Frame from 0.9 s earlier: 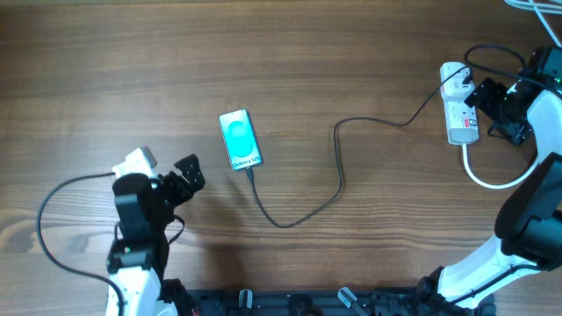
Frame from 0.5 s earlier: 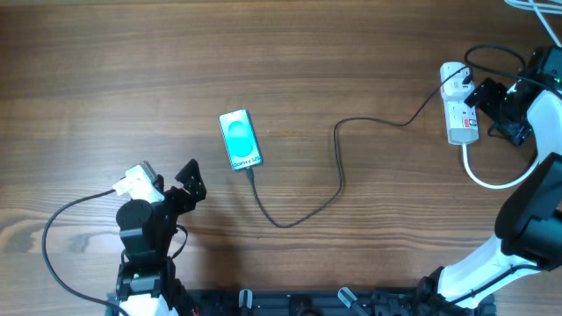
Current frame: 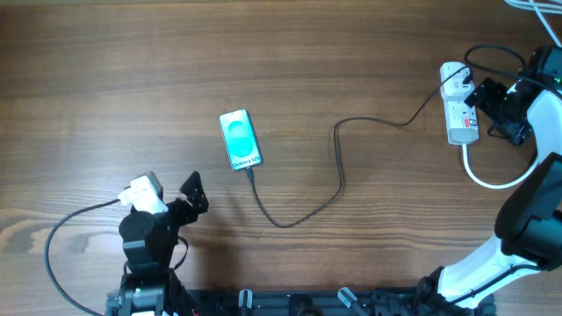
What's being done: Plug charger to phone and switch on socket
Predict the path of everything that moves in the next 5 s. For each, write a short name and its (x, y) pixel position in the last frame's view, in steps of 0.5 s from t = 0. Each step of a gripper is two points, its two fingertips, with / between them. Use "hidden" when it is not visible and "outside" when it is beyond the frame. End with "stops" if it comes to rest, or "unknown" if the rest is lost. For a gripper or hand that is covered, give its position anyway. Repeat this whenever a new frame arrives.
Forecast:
robot's left gripper: (161, 185)/(195, 174) (149, 169)/(189, 165) stops
robot's right gripper: (471, 103)/(503, 130) (471, 103)/(503, 130) (471, 103)/(503, 130) (471, 103)/(503, 130) (471, 103)/(503, 130) (472, 78)/(509, 104) (449, 48)/(496, 68) (471, 55)/(525, 74) (440, 76)/(499, 86) (399, 96)/(448, 97) (402, 127)/(454, 123)

